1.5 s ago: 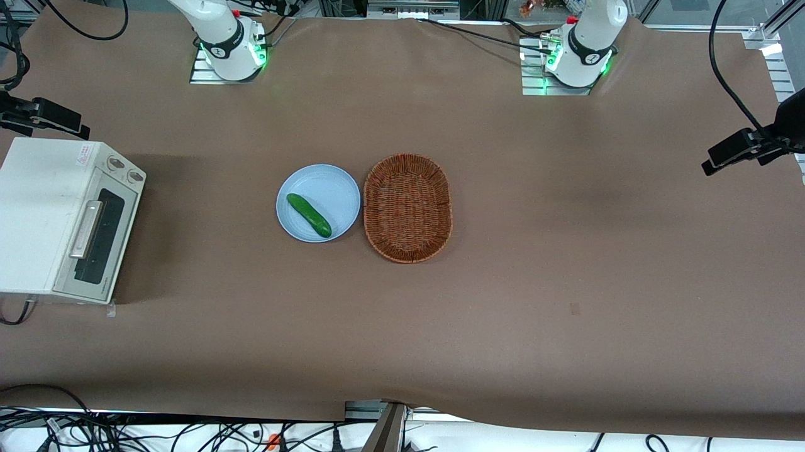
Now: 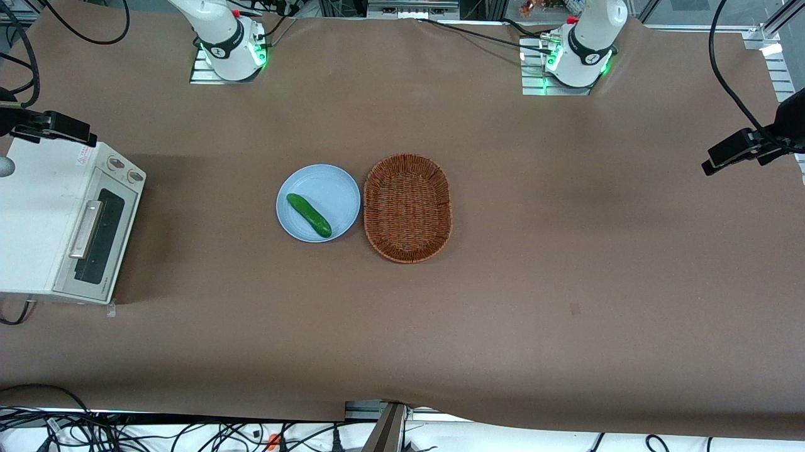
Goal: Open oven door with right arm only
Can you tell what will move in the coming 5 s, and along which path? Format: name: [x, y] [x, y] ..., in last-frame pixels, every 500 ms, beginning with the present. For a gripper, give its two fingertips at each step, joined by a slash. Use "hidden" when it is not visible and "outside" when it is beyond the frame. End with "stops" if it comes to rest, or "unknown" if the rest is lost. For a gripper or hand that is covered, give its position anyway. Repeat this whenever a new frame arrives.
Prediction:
gripper: [41, 138]/[92, 141] [52, 142]/[101, 145] [126, 167]/[139, 165] [131, 204]/[132, 204] [88, 217]/[88, 217] [81, 229]/[82, 229] [81, 229]/[82, 228] [82, 226]/[82, 226] [84, 227]/[84, 227] [98, 230]/[98, 230] [121, 235]/[122, 235]

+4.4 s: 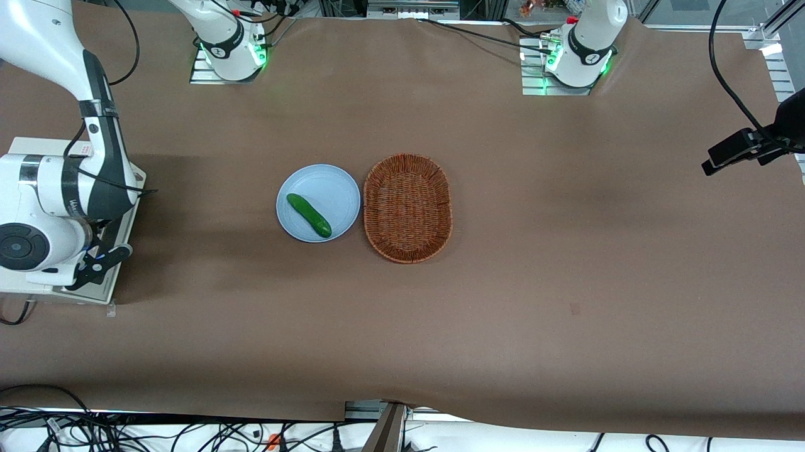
toaster oven door: [101, 236] [105, 237] [122, 240] [139, 243] [151, 248] stops
gripper: [93, 229]/[94, 228] [113, 233]/[113, 233] [151, 242]/[152, 242] [183, 253]/[183, 253] [189, 254]/[190, 254] [206, 245]/[206, 245] [176, 251]/[186, 248] [127, 257]/[162, 248] [89, 241]/[134, 231] [47, 204]/[98, 194] [18, 173]/[73, 169]

